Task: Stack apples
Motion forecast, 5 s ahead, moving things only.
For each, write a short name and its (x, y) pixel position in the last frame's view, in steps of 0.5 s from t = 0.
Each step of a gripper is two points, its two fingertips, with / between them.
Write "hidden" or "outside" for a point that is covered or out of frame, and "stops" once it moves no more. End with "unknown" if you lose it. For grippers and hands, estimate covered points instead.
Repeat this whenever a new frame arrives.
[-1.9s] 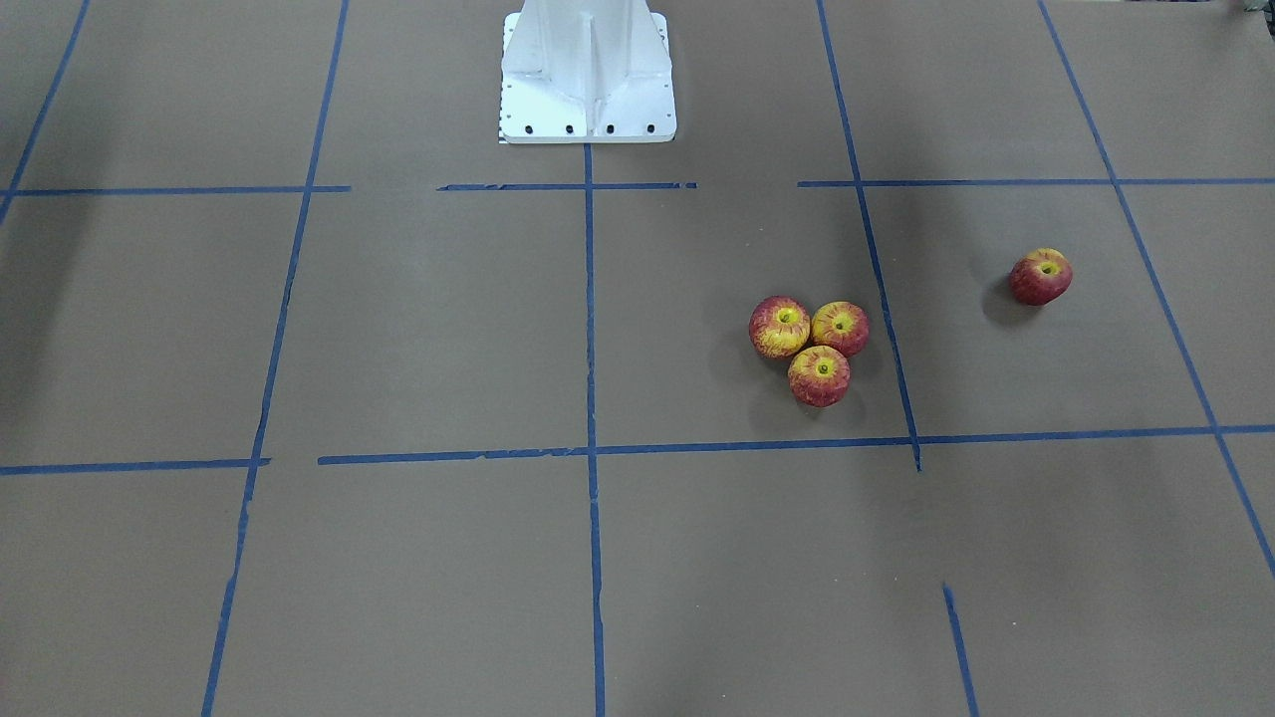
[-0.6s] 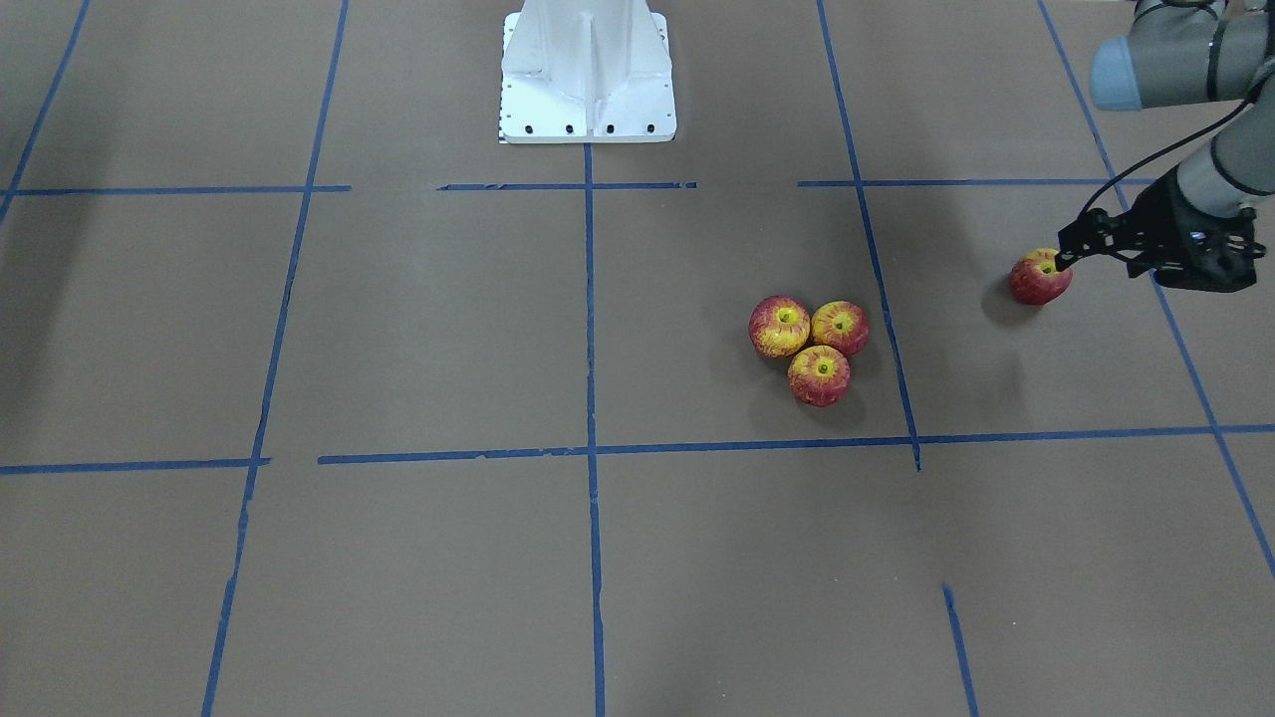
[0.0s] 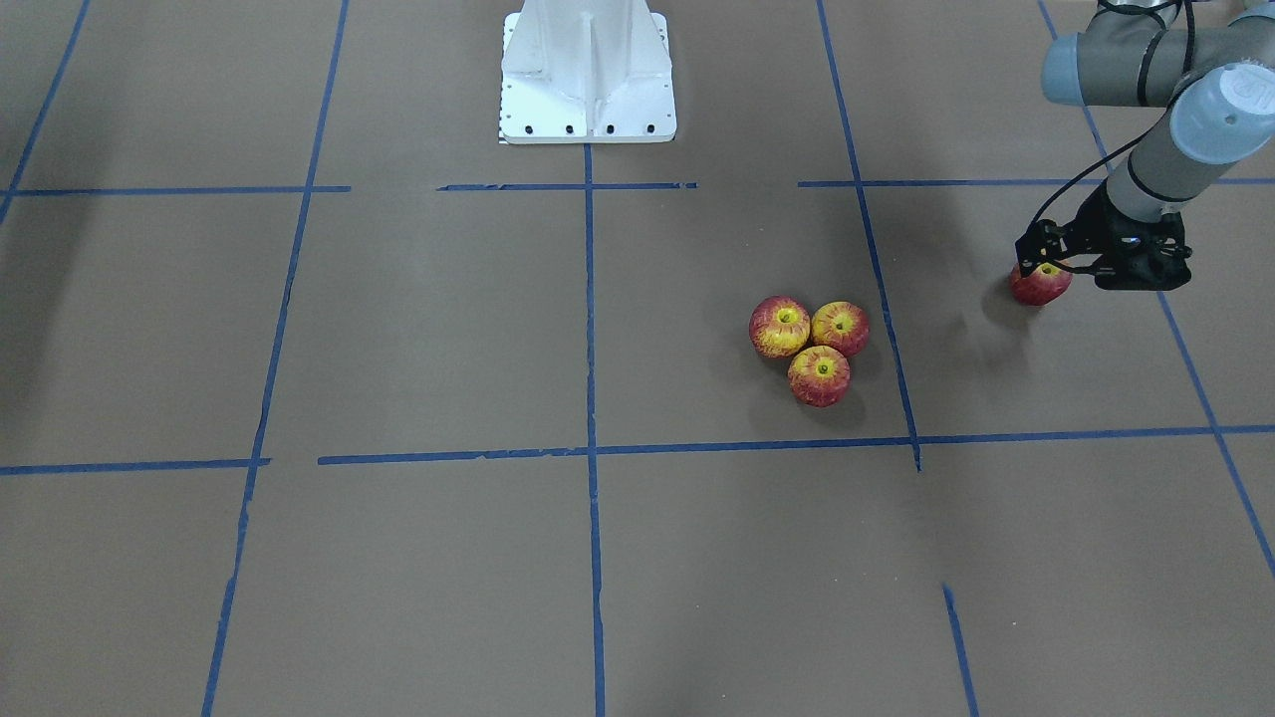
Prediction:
red apple: (1040, 277) (1040, 277) (1040, 277) (1038, 277) (1034, 277) (1027, 276) (999, 278) (929, 296) (877, 307) (842, 310) (836, 314)
robot's left gripper: (1090, 273)/(1023, 272) (1087, 270)/(1022, 269) (1080, 272)/(1015, 268) (1072, 272)/(1008, 269) (1064, 276)/(1001, 272) (1054, 284)/(998, 280) (1017, 279)/(969, 274) (935, 287)/(889, 292) (897, 310)/(849, 318) (853, 303)/(807, 317) (838, 304)/(794, 323)

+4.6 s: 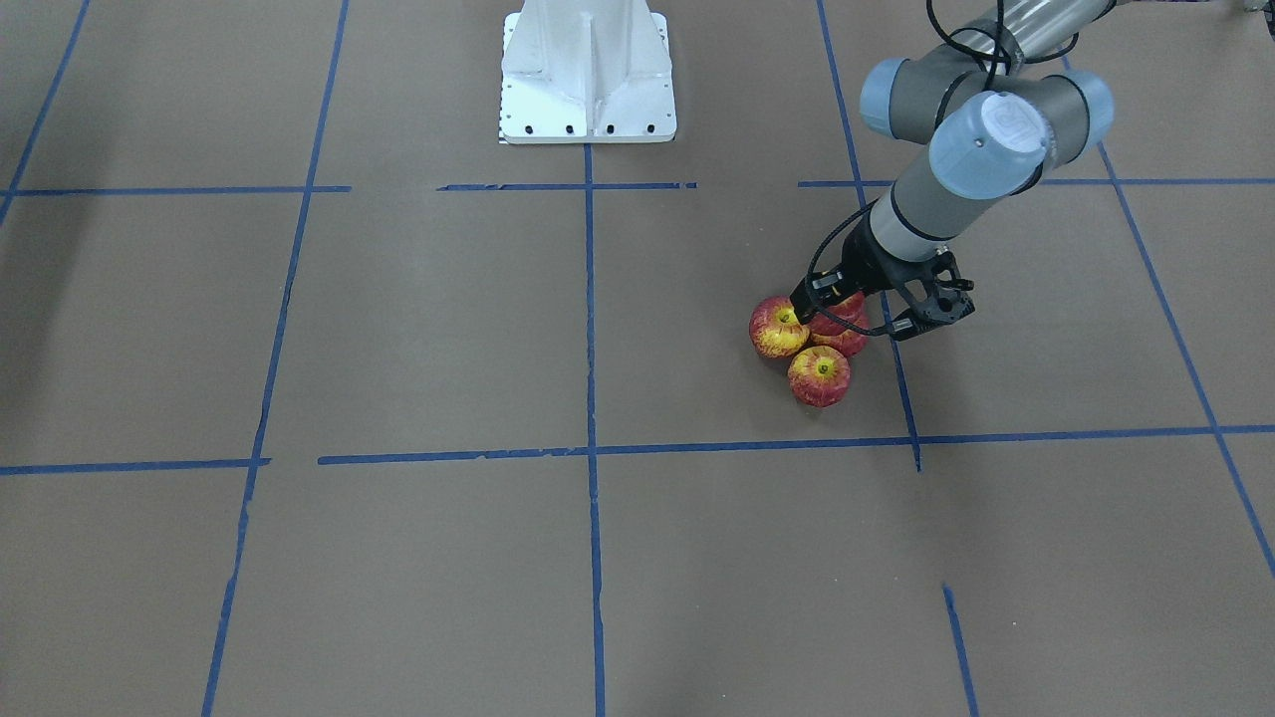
robot's left gripper: (847, 302)/(802, 318) (839, 306)/(795, 325) (842, 315)/(796, 334) (841, 316)/(796, 335) (853, 310)/(794, 335) (922, 255)/(856, 277) (1103, 234)/(1024, 249) outside/(1271, 223) outside outside outside

